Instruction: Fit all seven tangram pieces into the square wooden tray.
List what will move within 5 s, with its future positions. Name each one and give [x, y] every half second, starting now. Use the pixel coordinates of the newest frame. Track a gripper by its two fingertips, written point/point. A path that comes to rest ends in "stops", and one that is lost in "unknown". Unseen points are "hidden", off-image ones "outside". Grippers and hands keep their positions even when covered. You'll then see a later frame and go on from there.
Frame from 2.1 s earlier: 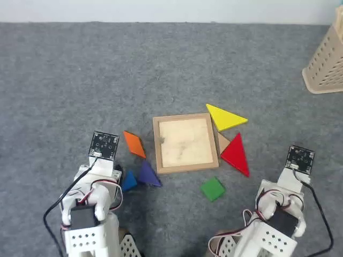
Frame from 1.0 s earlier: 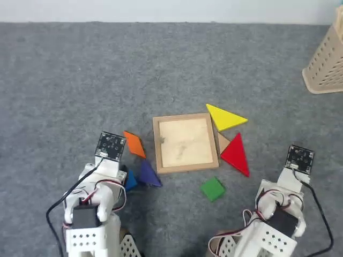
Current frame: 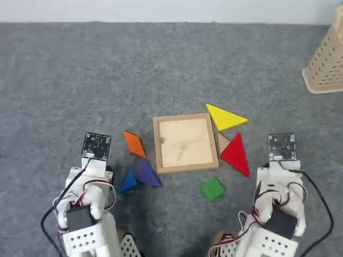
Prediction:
right gripper: [269, 173]/[274, 173] [257, 154]/[263, 153] [232, 150]/[238, 148] [226, 150]/[236, 147] [228, 148]/[239, 145] [231, 145]/[243, 143] [234, 141]/[246, 141] [235, 140]/[247, 139] [235, 138]/[246, 137] [234, 140]/[244, 138] [230, 147]/[240, 143]

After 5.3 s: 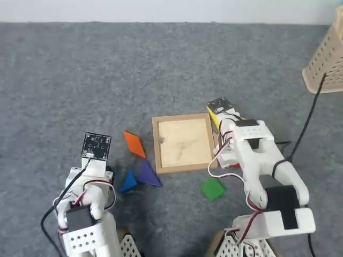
red triangle: [237, 156] [230, 151] [223, 147] [219, 146] [224, 159] [228, 167] stops
right gripper: [228, 151]/[238, 146] [217, 147]/[226, 141] [207, 143]/[215, 137] [202, 142]/[209, 135] [218, 152]/[225, 145] [230, 161]/[235, 150] [232, 165]/[235, 151] [232, 166]/[235, 152] [229, 168]/[233, 155] [225, 170]/[229, 159] [221, 172]/[226, 163]

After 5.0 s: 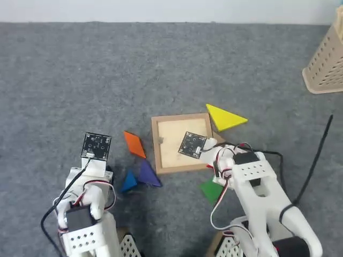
red triangle: [227, 169] [226, 166] hidden [226, 155] [226, 155] [220, 150] [211, 142] [202, 136] [194, 133] [187, 129] [182, 127]
right gripper: [221, 172]/[226, 163] [218, 169]/[224, 159] [209, 166]/[216, 156] [228, 158]/[238, 150] [243, 152]/[254, 146] [234, 146]/[245, 141] [220, 139]/[231, 134] [208, 133]/[219, 127] [200, 128]/[211, 123] [192, 123]/[203, 118] [196, 120]/[207, 114]

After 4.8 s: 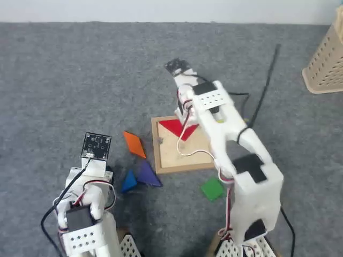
yellow triangle: [224, 118] [224, 118] [224, 118] [224, 117] [223, 116] hidden hidden [229, 114] [239, 115] [247, 116] [246, 116]
right gripper: [187, 120]/[198, 115] [210, 120]/[221, 113] [222, 122]/[233, 112] [219, 123]/[231, 113] [216, 123]/[227, 112] [212, 123]/[223, 113] [215, 120]/[225, 111] [222, 117]/[232, 108] [231, 117]/[240, 108] [239, 116]/[246, 109] [238, 115]/[246, 109]

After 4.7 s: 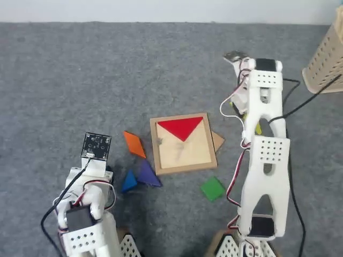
yellow triangle: [249, 116] [243, 116] [234, 117] [210, 123] [186, 129] [167, 133] [167, 135] [169, 139] [169, 143] stops
right gripper: [242, 116]/[249, 109] [236, 114]/[244, 110] [226, 114]/[234, 111] [202, 121]/[211, 117] [179, 127]/[188, 124] [159, 132]/[168, 128] [159, 133]/[168, 130] [160, 134]/[169, 131] [166, 131]/[174, 128] [170, 130]/[178, 127] [175, 145]/[183, 141]

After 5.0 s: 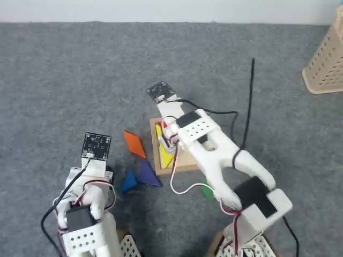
left gripper: [105, 176]/[100, 175] [105, 176]/[100, 175] [105, 176]/[100, 175] [105, 176]/[100, 175] [105, 176]/[100, 175] [96, 175]/[91, 174] [112, 160]/[98, 159] [135, 143]/[111, 141] [140, 141]/[118, 138] [139, 141]/[116, 139] [136, 141]/[111, 139]
right gripper: [175, 145]/[183, 141] [179, 140]/[187, 136] [212, 150]/[220, 147] [247, 172]/[255, 169] [249, 177]/[257, 174] stops

